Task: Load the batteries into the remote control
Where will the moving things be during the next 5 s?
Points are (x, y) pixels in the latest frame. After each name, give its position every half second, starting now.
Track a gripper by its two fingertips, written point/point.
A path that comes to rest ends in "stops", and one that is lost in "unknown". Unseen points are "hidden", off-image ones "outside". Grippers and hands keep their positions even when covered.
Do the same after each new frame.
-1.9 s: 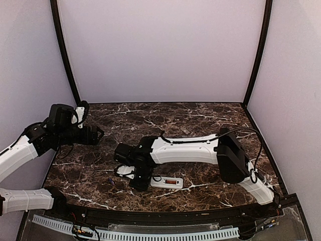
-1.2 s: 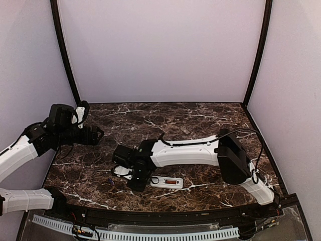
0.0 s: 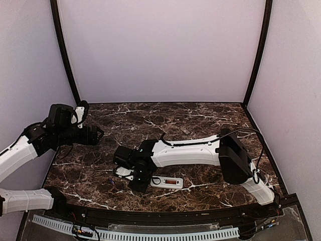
robot's left gripper: (87, 131)/(103, 133) (87, 130)/(102, 132) (87, 130)/(103, 133) (87, 131)/(103, 133) (87, 131)/(103, 133) (87, 131)/(103, 133) (87, 131)/(103, 133) (87, 131)/(103, 133) (85, 129)/(101, 131) (81, 128)/(97, 128) (82, 128)/(98, 128)
robot's right gripper: (140, 189)/(140, 188) (145, 189)/(145, 188) (156, 174)/(156, 173) (170, 180)/(171, 179) (171, 182)/(173, 177) (171, 183)/(172, 177) (169, 182)/(170, 178) (168, 182)/(170, 175) (134, 168)/(142, 155) (104, 176)/(112, 166) (109, 185)/(115, 177)

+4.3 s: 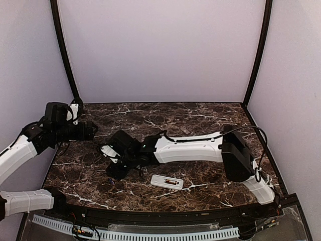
purple and blue battery: (111, 181) hidden hidden hidden (121, 163) (137, 155) (155, 146) stops
robot's left gripper: (82, 128)/(98, 128) (82, 128)/(98, 128) (82, 128)/(98, 128) (82, 127)/(97, 127) (83, 123)/(97, 124) (104, 116)/(112, 130) (140, 134)/(139, 154) (152, 141)/(148, 153) (154, 143)/(152, 150) (154, 146)/(154, 148) (151, 142)/(151, 144)
robot's right gripper: (109, 174)/(117, 162) (108, 182)/(115, 172) (111, 183)/(114, 179) (118, 182)/(118, 181) (125, 171)/(125, 170) (147, 145)/(148, 144) (159, 147)/(160, 146) (158, 149)/(158, 149) (157, 148)/(157, 148) (156, 147)/(156, 147) (167, 134)/(170, 132)

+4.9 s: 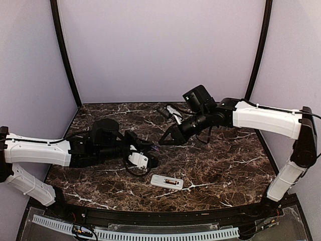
purple and blue battery: (154, 148) hidden (132, 94) hidden (142, 90) (153, 87) (161, 103) (160, 110) (159, 111) (159, 109) (161, 112)
robot's left gripper: (153, 144)/(152, 146) (142, 115)/(143, 117) (132, 99)/(133, 100) (129, 100)/(131, 101) (134, 101)/(135, 102) (155, 89)/(157, 89) (161, 108)/(162, 109) (161, 114)/(162, 115) (160, 116)/(160, 117) stops
robot's right gripper: (160, 143)/(161, 141) (190, 124)/(198, 121) (201, 113)/(215, 110) (203, 115)/(216, 115) (203, 110)/(216, 110) (202, 92)/(213, 88) (190, 102)/(193, 94) (163, 120)/(168, 113) (159, 115)/(163, 109) (157, 110)/(159, 107) (155, 111)/(155, 110)

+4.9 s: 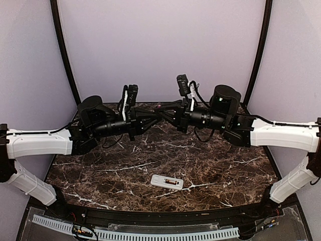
purple and blue battery: (159, 109) (174, 134) (181, 174) (185, 176) (192, 178) (198, 180) (200, 184) (198, 187) hidden hidden hidden
robot's left gripper: (160, 117)/(161, 118) (153, 117)/(159, 131) (142, 154)/(146, 168) (138, 156)/(141, 172) stops
robot's right gripper: (155, 111)/(155, 110) (170, 120)/(171, 120) (177, 170)/(178, 170) (174, 176)/(175, 176) (199, 175)/(200, 174) (197, 178)/(201, 176) (197, 182)/(202, 180) (194, 185)/(202, 181) (195, 185)/(202, 183) (196, 190)/(202, 188) (198, 189)/(201, 188)

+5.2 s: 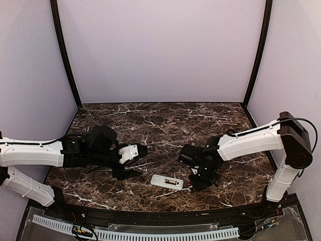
robot's left gripper: (138, 157)/(141, 174) (138, 157)/(141, 175) (149, 153)/(149, 173) (160, 163)/(157, 182) (172, 168)/(168, 181) (172, 160)/(169, 173) (172, 165)/(170, 170) (171, 167)/(171, 169) (168, 164)/(168, 166) (165, 163)/(166, 165) (165, 162)/(165, 164)
robot's right gripper: (198, 189)/(201, 188) (198, 189)/(199, 188) (195, 190)/(195, 189) (195, 188)/(195, 188) (182, 174)/(182, 174) (178, 178)/(179, 178) (177, 177)/(178, 177) (177, 176)/(178, 175) (175, 159)/(184, 155) (170, 160)/(174, 160) (170, 164)/(172, 163)

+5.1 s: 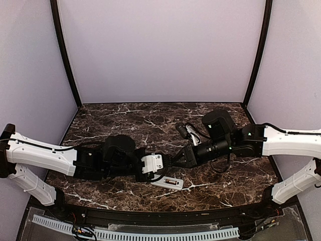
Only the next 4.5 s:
purple and blue battery: hidden hidden (180, 169) (179, 172) (179, 175) (176, 177) (173, 178) (173, 180) stops
robot's left gripper: (165, 162)/(165, 164) (164, 155)/(166, 172) (158, 160)/(156, 183) (159, 171)/(155, 190) (155, 175)/(153, 190) (153, 179)/(151, 193) stops
robot's right gripper: (171, 164)/(172, 163) (171, 164)/(172, 164) (184, 165)/(185, 165) (184, 173)/(185, 173) (183, 175)/(184, 175) (181, 178)/(182, 178) (177, 176)/(178, 176) (177, 180)/(178, 179) (175, 181)/(176, 180) (174, 180)/(177, 180)

